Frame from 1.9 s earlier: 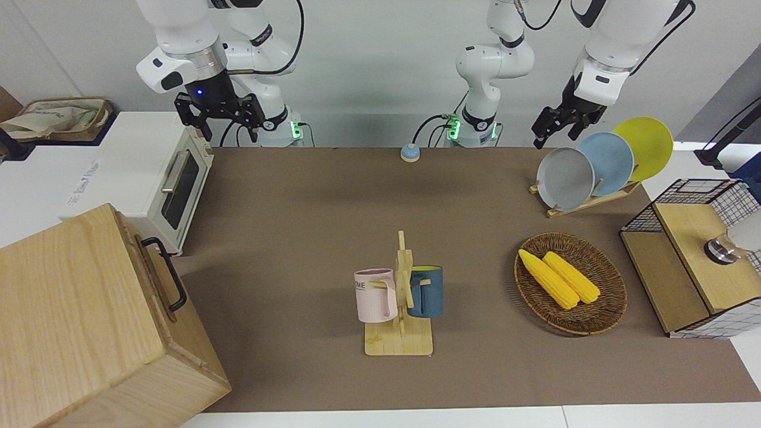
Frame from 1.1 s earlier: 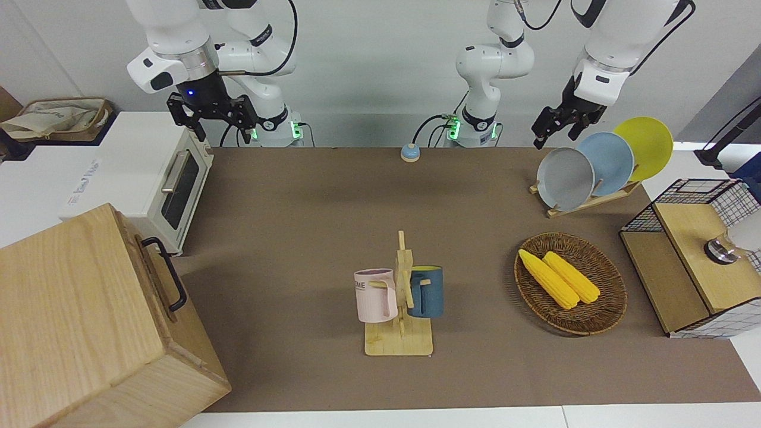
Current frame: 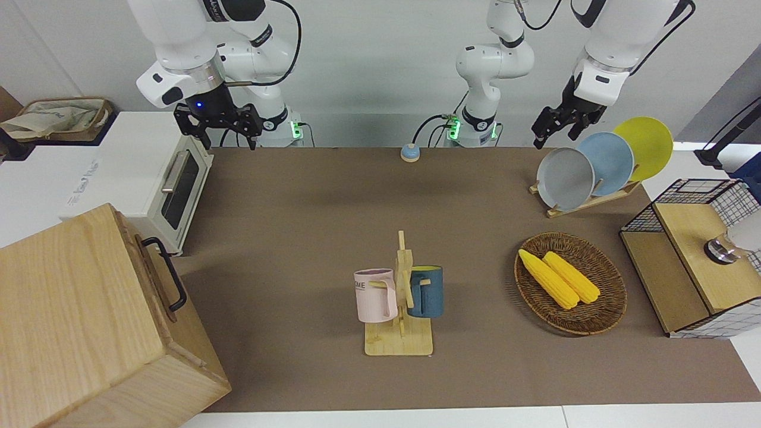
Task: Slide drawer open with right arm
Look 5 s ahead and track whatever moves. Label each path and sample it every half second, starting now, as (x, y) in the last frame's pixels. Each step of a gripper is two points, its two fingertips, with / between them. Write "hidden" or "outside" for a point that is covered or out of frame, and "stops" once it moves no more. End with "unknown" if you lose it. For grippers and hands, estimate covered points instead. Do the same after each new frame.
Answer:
robot's right gripper: (211, 147)/(253, 147) (209, 153)/(251, 152) (207, 156)/(250, 154) (203, 165)/(246, 163) (193, 168)/(237, 166) (194, 167)/(238, 169) (193, 171)/(232, 179) (195, 186)/(227, 198) (197, 208)/(221, 223) (174, 224)/(197, 241) (158, 242)/(180, 258)

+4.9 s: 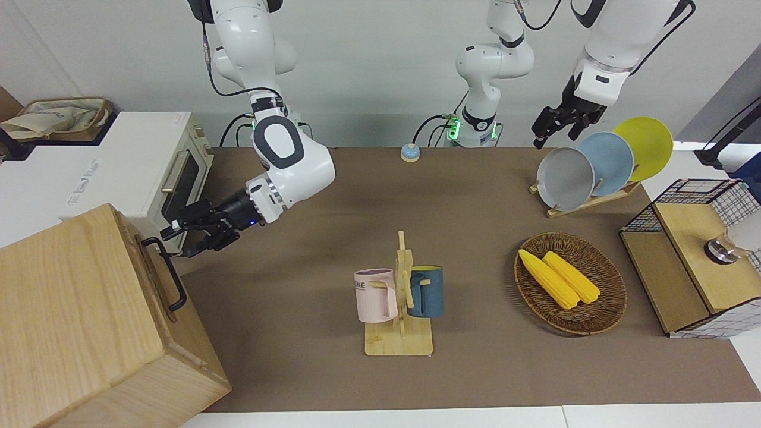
wooden drawer with black handle: (95, 323) (95, 323) (98, 322) (118, 312) (146, 297) (174, 281) (202, 266) (215, 259) stops
small green box: hidden hidden hidden (152, 276) (167, 268) (197, 253) (226, 237) (240, 229) stops
robot's right gripper: (163, 238)/(185, 254) (146, 253)/(163, 265) (152, 259)/(157, 263) (173, 248)/(177, 252) (205, 232)/(209, 236) (233, 218)/(236, 222) (261, 203)/(264, 207) (277, 193)/(280, 197) (277, 191)/(282, 197) (272, 177)/(288, 197) (283, 175)/(299, 194)

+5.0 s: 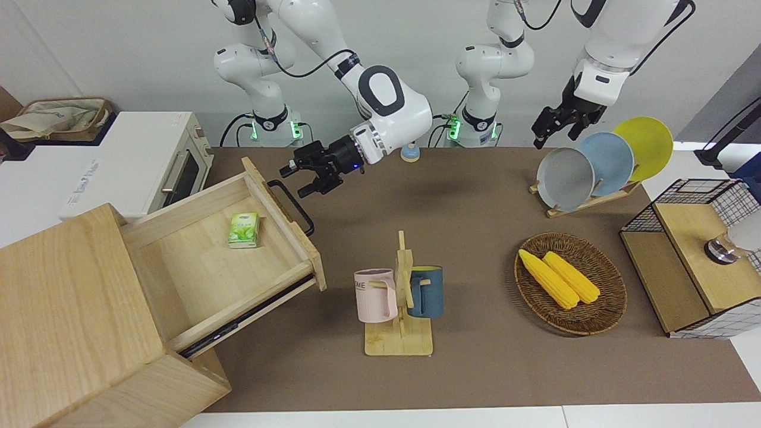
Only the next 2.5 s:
robot's right gripper: (283, 175)/(299, 194) (291, 170)/(309, 186) (280, 158)/(313, 167) (260, 153)/(302, 157) (227, 148)/(270, 150) (207, 150)/(250, 152)

